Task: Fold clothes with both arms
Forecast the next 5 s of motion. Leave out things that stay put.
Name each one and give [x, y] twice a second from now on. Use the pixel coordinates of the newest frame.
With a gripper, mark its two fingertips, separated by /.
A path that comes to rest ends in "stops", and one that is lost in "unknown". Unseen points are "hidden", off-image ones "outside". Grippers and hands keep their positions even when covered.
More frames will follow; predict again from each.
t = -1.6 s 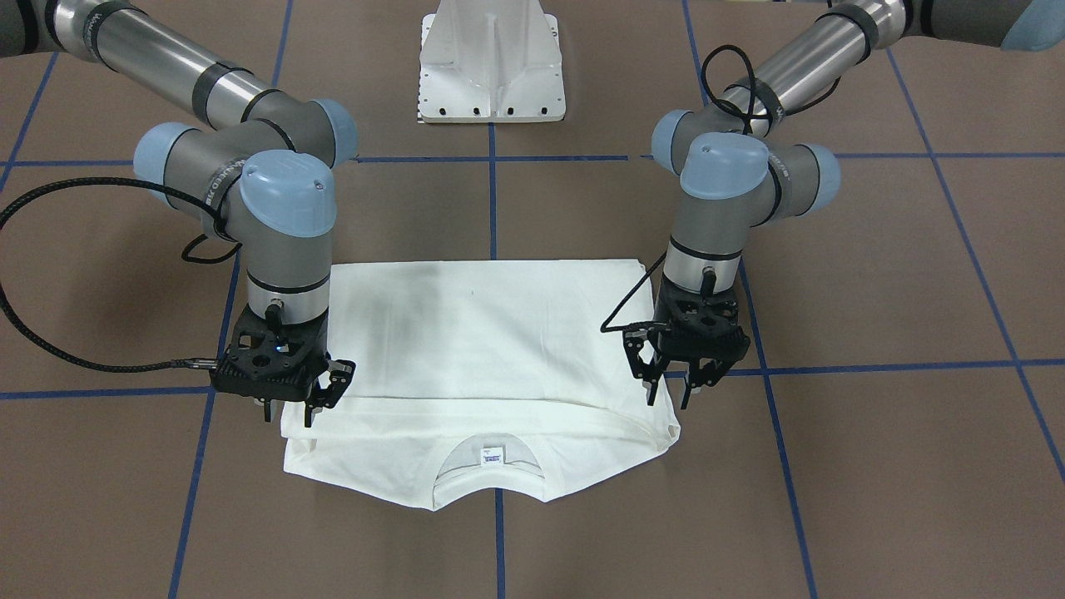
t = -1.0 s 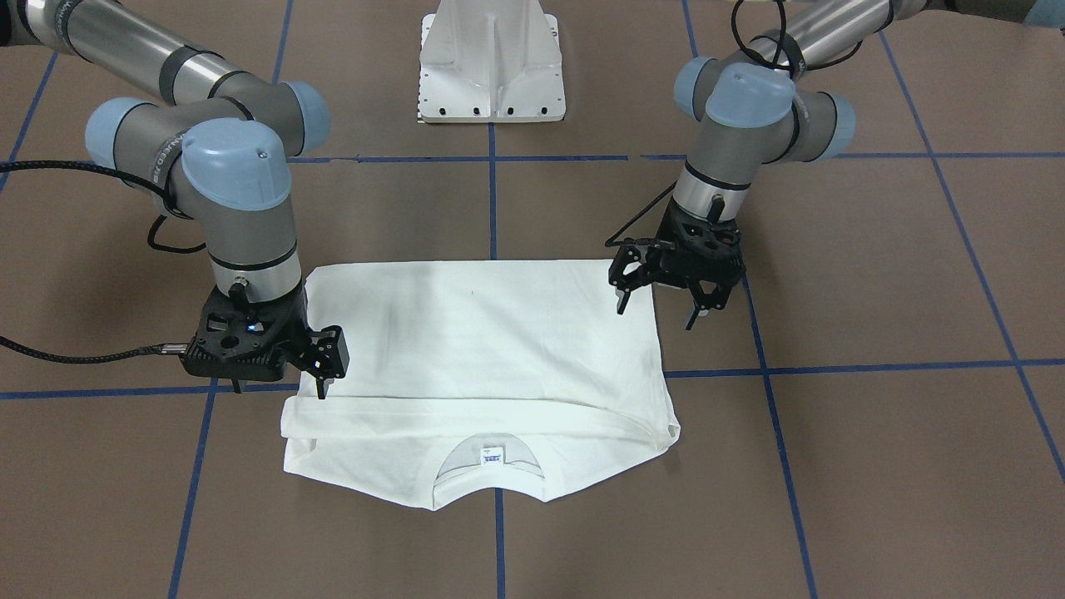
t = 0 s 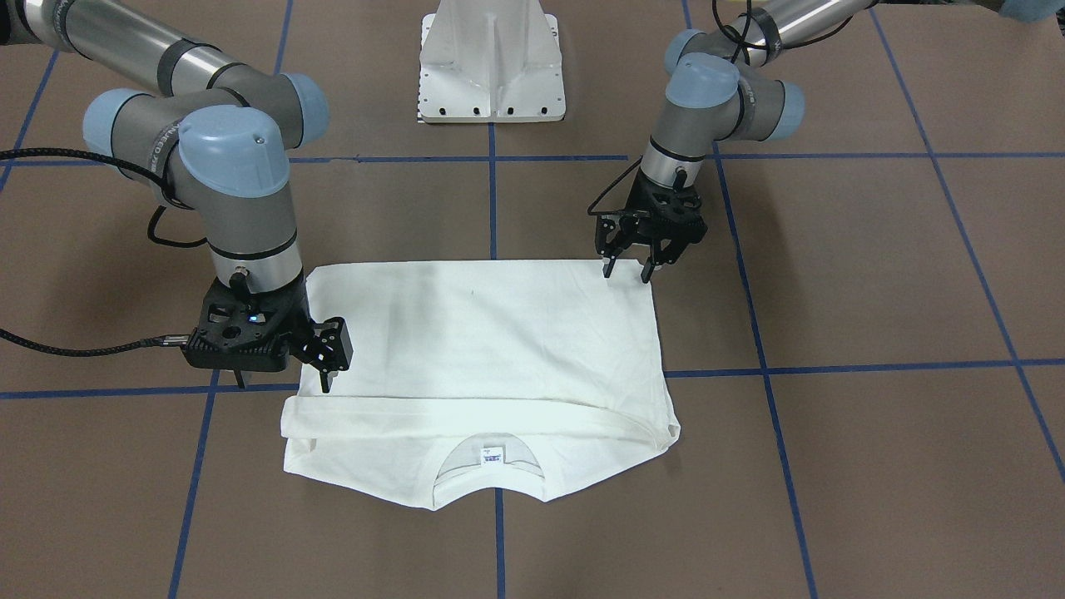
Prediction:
white T-shirt: [483, 373] [483, 373] [483, 373] [483, 373] [573, 392] [615, 407] [625, 420] stops
robot's left gripper: [646, 281]/[611, 276] [656, 279]/[621, 275] [635, 277]/[632, 277] [641, 277]/[640, 276] [749, 349]/[747, 349] [813, 472]/[811, 472] [805, 502]/[801, 501] [823, 467]/[759, 450] [831, 456]/[761, 436] stops
robot's right gripper: [326, 388]/[252, 384] [327, 388]/[252, 384] [324, 389]/[249, 384] [326, 387]/[251, 383] [330, 386]/[256, 381] [342, 379]/[268, 376] [354, 373]/[281, 370] [413, 346]/[350, 334] [469, 340]/[423, 323] [474, 344]/[436, 330] [469, 341]/[441, 331]

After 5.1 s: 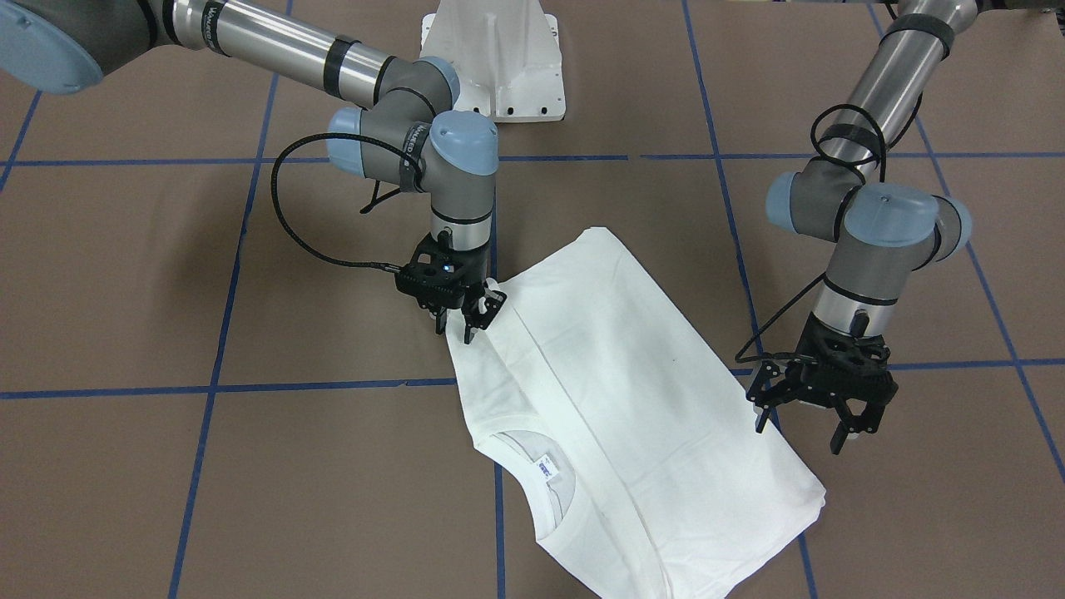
white T-shirt: [626, 421] [596, 412] [568, 396] [541, 366] [525, 348] stops
robot's right gripper: [468, 340]/[443, 332] [456, 331]/[455, 331] [391, 292]/[389, 292] [403, 231]/[402, 231] [431, 195]/[429, 194] [446, 193]/[415, 188] [451, 218]/[393, 211] [482, 226]/[426, 225] [496, 232]/[443, 230] [482, 225]/[431, 220] [474, 222]/[424, 217]

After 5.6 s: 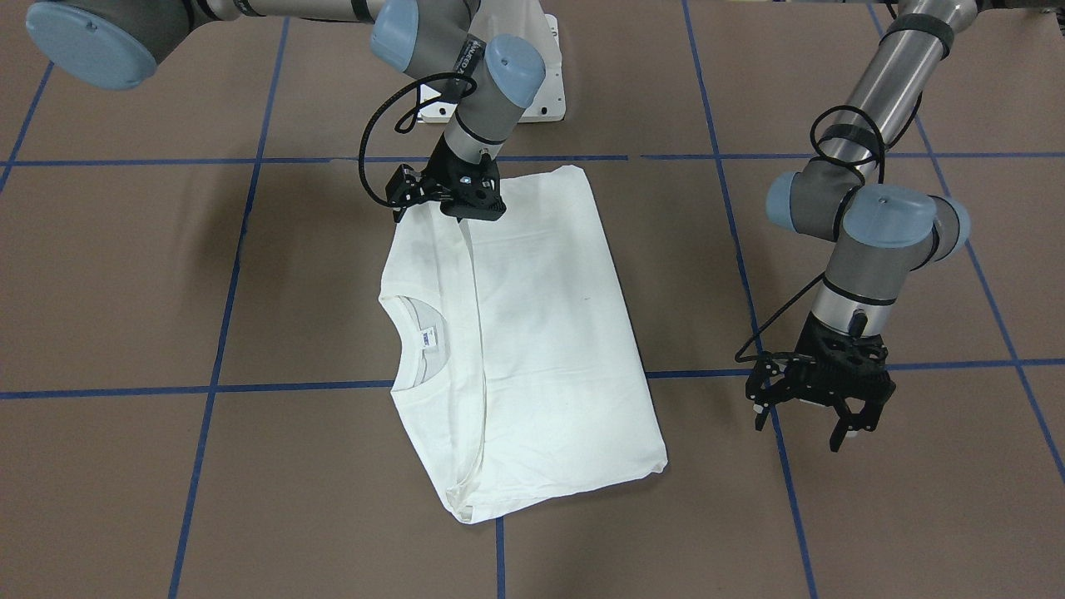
robot's left gripper: [830, 447]/[761, 428] [831, 447]/[762, 428] [830, 447]/[761, 428] [824, 444]/[755, 424] [788, 374]/[725, 350] [726, 278]/[673, 245] [703, 256]/[651, 231] [638, 222]/[586, 209] [606, 190]/[557, 181] [600, 182]/[553, 173] [586, 183]/[560, 178]
robot's right gripper: [450, 224]/[400, 219] [408, 225]/[355, 219] [354, 214]/[296, 208] [379, 221]/[318, 223] [361, 222]/[301, 233] [348, 219]/[288, 228] [348, 219]/[290, 223] [356, 217]/[299, 218] stops

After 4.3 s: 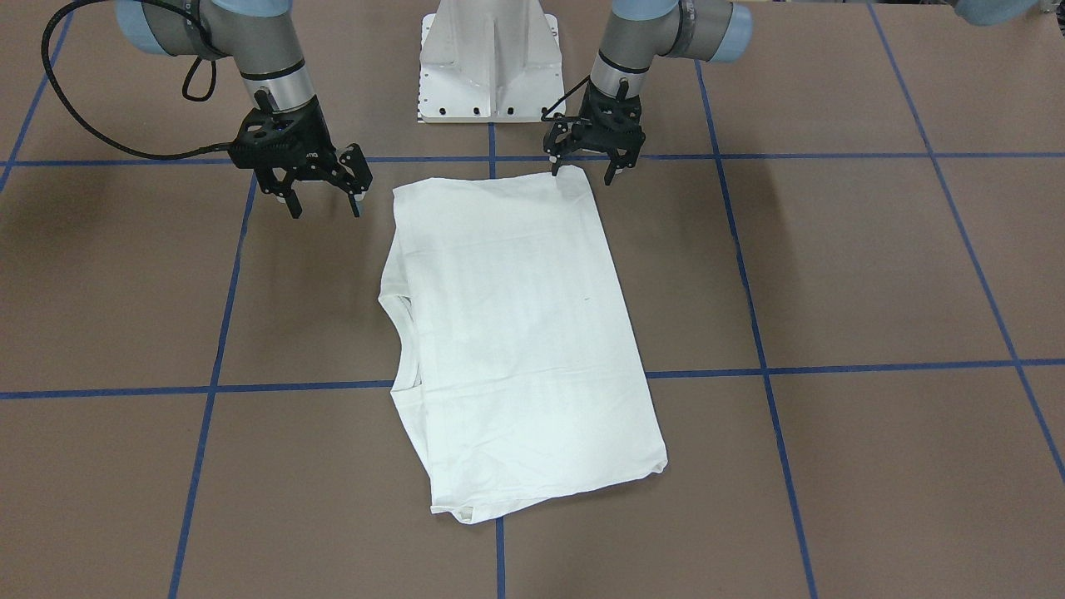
robot's left gripper: [604, 184]/[556, 175] [591, 183]/[557, 176] [587, 183]/[561, 178] [584, 184]/[565, 180] [574, 184]/[573, 184] stops
robot's right gripper: [358, 216]/[302, 217] [358, 215]/[302, 217] [358, 216]/[302, 217] [358, 217]/[302, 218] [371, 216]/[317, 216] [428, 200]/[380, 191] [437, 196]/[393, 183] [438, 195]/[396, 180] [443, 197]/[404, 183] [443, 198]/[415, 188] [430, 199]/[429, 199]

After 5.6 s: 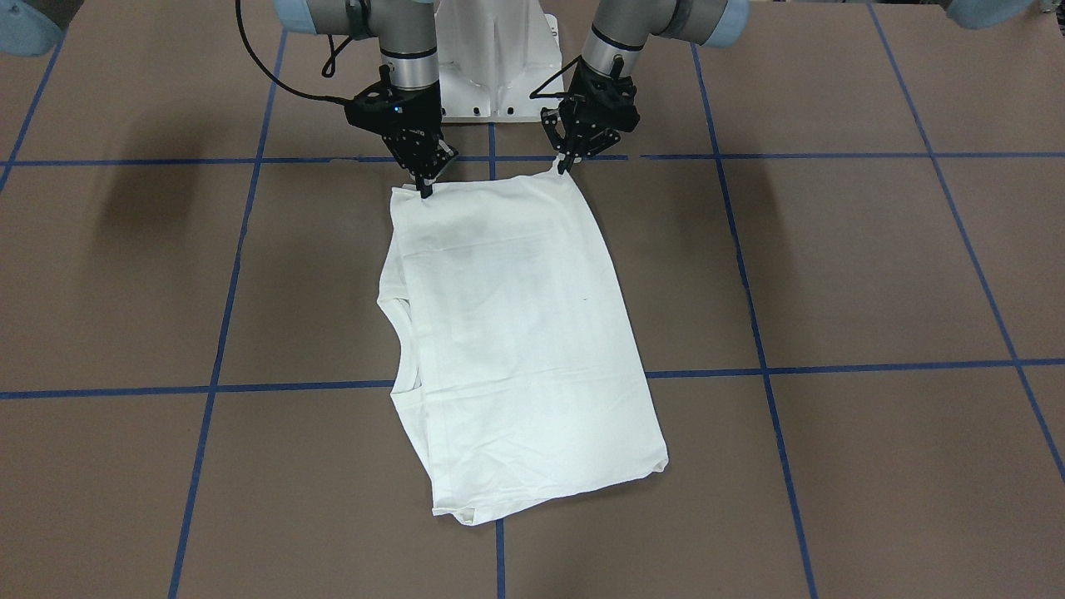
white T-shirt: [517, 344] [509, 291] [501, 243] [502, 263] [506, 282] [510, 301] [514, 319] [517, 327] stops
robot's left gripper: [562, 173]/[562, 173] [554, 117]/[554, 117] [561, 78]/[561, 78] [568, 146]/[567, 145] [596, 243]/[595, 243] [606, 331]/[606, 331] [616, 347]/[615, 346] [624, 347]/[606, 342] [656, 330]/[595, 314] [651, 324]/[590, 307] [651, 324]/[590, 307]
robot's right gripper: [426, 199]/[425, 198] [420, 123]/[419, 123] [416, 83]/[415, 82] [415, 120]/[414, 119] [428, 193]/[427, 193] [449, 294]/[448, 294] [455, 334]/[454, 334] [470, 343]/[462, 340] [494, 337]/[440, 320] [492, 335]/[438, 318] [464, 341]/[433, 330]

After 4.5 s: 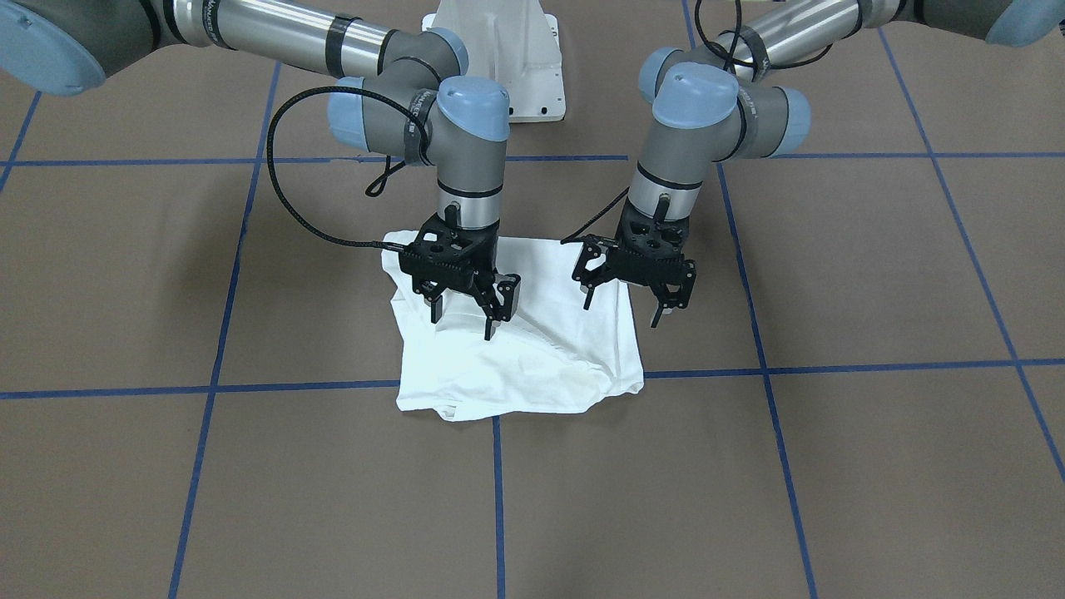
white T-shirt: [517, 328] [517, 328] [517, 328] [510, 331] [503, 334] [503, 334] [503, 334] [512, 338] [522, 342] [532, 346] [532, 346]
robot's left gripper: [651, 324]/[590, 307] [651, 324]/[590, 307] [651, 324]/[590, 307] [655, 323]/[594, 307] [649, 332]/[589, 316] [626, 366]/[573, 357] [599, 388]/[565, 383] [595, 396]/[593, 396] [639, 383]/[638, 382] [671, 378]/[650, 373] [828, 340]/[762, 314]
robot's right gripper: [491, 336]/[437, 319] [463, 341]/[434, 331] [431, 349]/[430, 349] [416, 385]/[407, 381] [462, 388]/[409, 371] [406, 366]/[338, 356] [386, 356]/[318, 348] [387, 356]/[318, 348] [387, 355]/[319, 347] [385, 355]/[316, 347] [284, 349]/[209, 350]

